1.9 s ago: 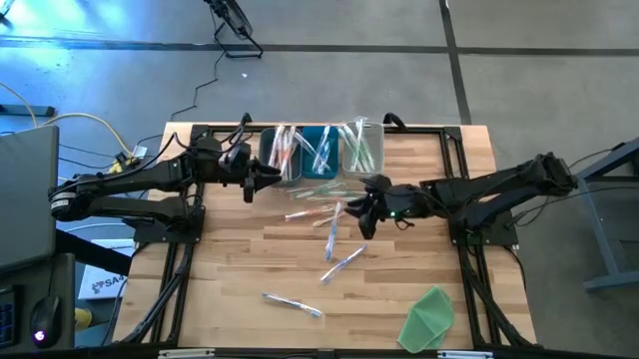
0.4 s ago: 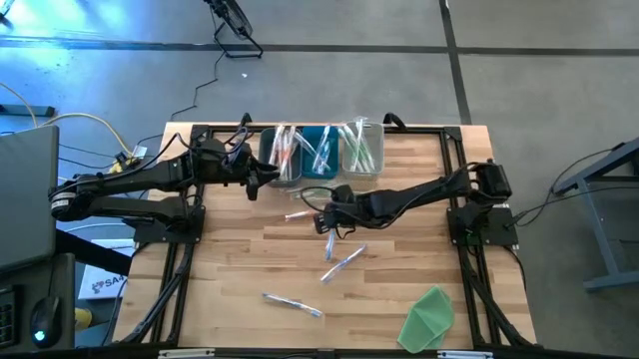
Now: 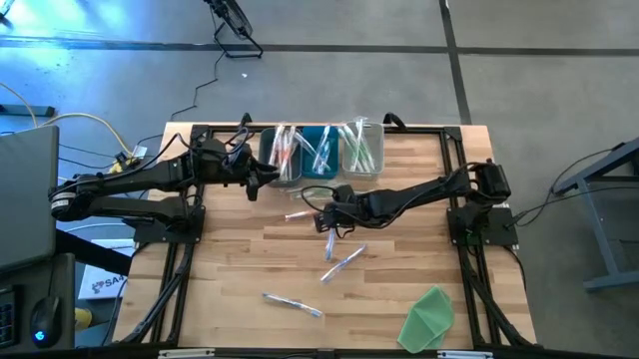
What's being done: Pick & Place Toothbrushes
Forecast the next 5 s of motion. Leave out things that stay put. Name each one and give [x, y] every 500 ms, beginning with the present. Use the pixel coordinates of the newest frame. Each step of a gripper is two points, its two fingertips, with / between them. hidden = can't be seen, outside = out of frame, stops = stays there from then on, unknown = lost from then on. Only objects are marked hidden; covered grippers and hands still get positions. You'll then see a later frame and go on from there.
blue wrapped toothbrush: [332, 231] [332, 231] [332, 231] [332, 231] [332, 233] [333, 235] [334, 237] [329, 195] [324, 156] [323, 137] [326, 132]
blue wrapped toothbrush: [343, 263] [343, 263] [343, 263] [343, 263] [343, 263] [349, 266] [355, 269] stops
robot's left gripper: [276, 169]/[279, 174] [276, 169]/[279, 175] [275, 170]/[278, 176] [275, 170]/[277, 176] [274, 171]/[277, 176] [273, 171]/[276, 176] [273, 171]/[276, 176] [273, 171]/[276, 176] [270, 158]/[274, 163] [266, 144]/[271, 149] [267, 138]/[267, 138]
robot's right gripper: [330, 215]/[330, 215] [328, 215]/[337, 213] [332, 216]/[341, 215] [331, 218]/[339, 216] [330, 224]/[339, 223] [332, 226]/[336, 226] [331, 226]/[332, 226] [330, 200]/[331, 199] [319, 157]/[320, 156] [324, 128]/[325, 127] [325, 123]/[326, 123]

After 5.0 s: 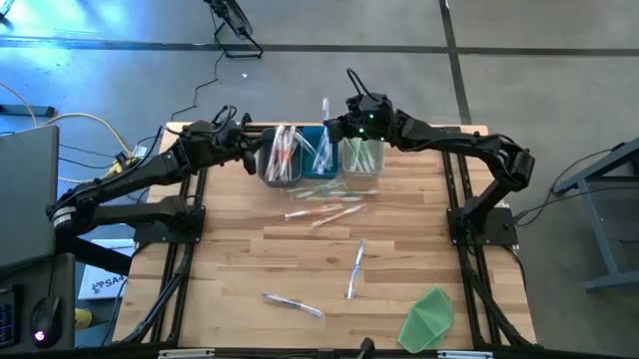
blue wrapped toothbrush: [326, 132] [322, 136] [320, 138] [320, 142] [320, 145] stops
robot's left gripper: [267, 138]/[267, 138] [253, 127]/[253, 127] [250, 124]/[250, 124] [250, 124]/[250, 124] [250, 124]/[250, 124] [250, 124]/[250, 124] [250, 126]/[250, 126] [250, 126]/[250, 126] [252, 127]/[252, 127] [252, 127]/[252, 127] [252, 132]/[252, 132]
robot's right gripper: [325, 123]/[326, 123] [314, 130]/[315, 130] [317, 127]/[318, 127] [317, 132]/[318, 132] [315, 137]/[321, 133] [317, 123]/[322, 118] [326, 108]/[329, 106] [335, 112]/[337, 111] [335, 147]/[335, 147] [346, 183]/[347, 183] [355, 200]/[355, 200]

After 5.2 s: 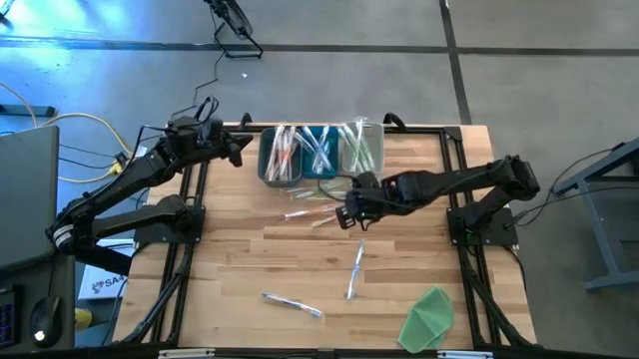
blue wrapped toothbrush: [355, 269] [355, 269] [355, 269] [355, 269] [356, 270] [358, 273] [360, 267] [355, 247] [341, 208] [329, 169] [329, 135]
robot's left gripper: [252, 137]/[252, 137] [252, 138]/[252, 138] [252, 138]/[252, 138] [251, 141]/[251, 141] [251, 142]/[251, 142] [251, 142]/[251, 142] [251, 142]/[251, 142] [251, 142]/[251, 142] [250, 147]/[250, 147] [250, 143]/[250, 143] [245, 117]/[245, 117]
robot's right gripper: [355, 208]/[355, 208] [366, 218]/[366, 218] [365, 234]/[369, 234] [360, 243]/[369, 242] [359, 249]/[368, 249] [360, 249]/[364, 249] [360, 245]/[361, 245] [354, 219]/[354, 218] [338, 187]/[339, 186] [325, 146]/[325, 146] [334, 108]/[335, 108]

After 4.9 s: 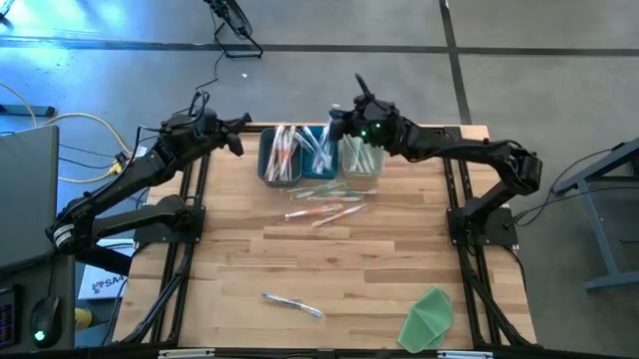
blue wrapped toothbrush: [329, 138] [329, 127] [325, 139] [323, 148] stops
robot's left gripper: [245, 120]/[245, 120] [246, 110]/[246, 110] [250, 112]/[250, 112] [250, 112]/[250, 112] [250, 112]/[250, 112] [250, 113]/[250, 113] [250, 113]/[250, 113] [250, 113]/[250, 113] [250, 113]/[250, 113] [258, 121]/[258, 121] [263, 141]/[263, 141]
robot's right gripper: [333, 112]/[333, 112] [331, 100]/[332, 100] [322, 116]/[323, 115] [321, 128]/[321, 128] [321, 131]/[323, 130] [318, 133]/[324, 129] [319, 126]/[325, 121] [320, 122]/[326, 116] [318, 124]/[323, 119] [310, 140]/[311, 140] [305, 165]/[305, 165]

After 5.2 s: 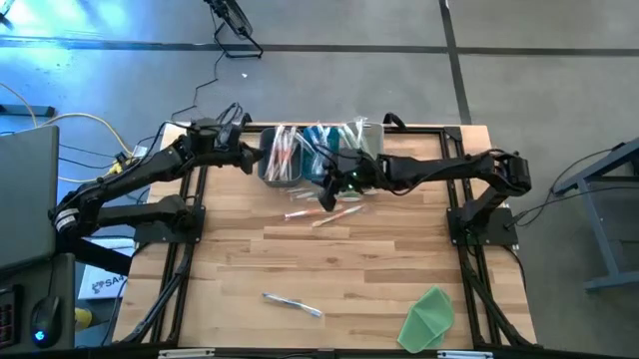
robot's left gripper: [268, 153]/[268, 153] [279, 189]/[279, 189] [282, 215]/[282, 215] [298, 241]/[298, 241] [299, 242]/[299, 242] [299, 258]/[299, 258] [297, 275]/[297, 275] [298, 275]/[296, 284] [289, 294]/[287, 302] [286, 304]/[284, 312] [287, 303]/[285, 311]
robot's right gripper: [313, 179]/[313, 179] [329, 194]/[329, 194] [335, 186]/[335, 186] [368, 183]/[368, 183] [373, 193]/[373, 193] stops

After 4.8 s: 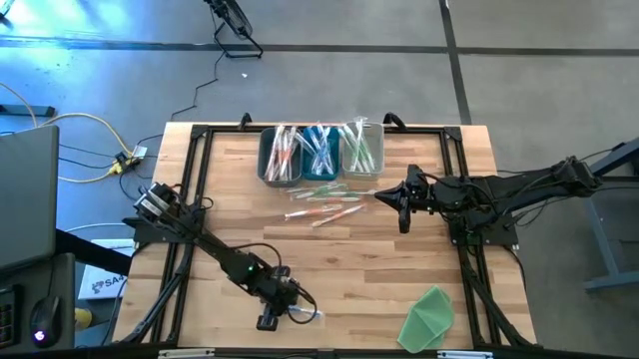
blue wrapped toothbrush: [294, 308] [295, 307] [297, 278] [300, 249] [306, 219] [315, 177] [324, 135] [323, 140] [321, 143] [319, 149] [319, 149]
robot's left gripper: [287, 304]/[285, 313] [287, 306]/[286, 308] [279, 289]/[279, 290] [289, 262]/[289, 263] [299, 223]/[299, 224] [309, 178]/[310, 179] [321, 140]/[322, 140] [321, 144]/[322, 144] [316, 145]/[317, 145] [315, 146]/[321, 148] [316, 143]/[324, 145]
robot's right gripper: [376, 195]/[376, 195] [376, 195]/[376, 195] [376, 195]/[376, 195] [377, 198]/[377, 198] [376, 201]/[376, 201] [376, 192]/[376, 192] [377, 186]/[377, 186] [379, 182]/[379, 182] [380, 182]/[380, 182] [381, 182]/[381, 182] [387, 181]/[387, 181]

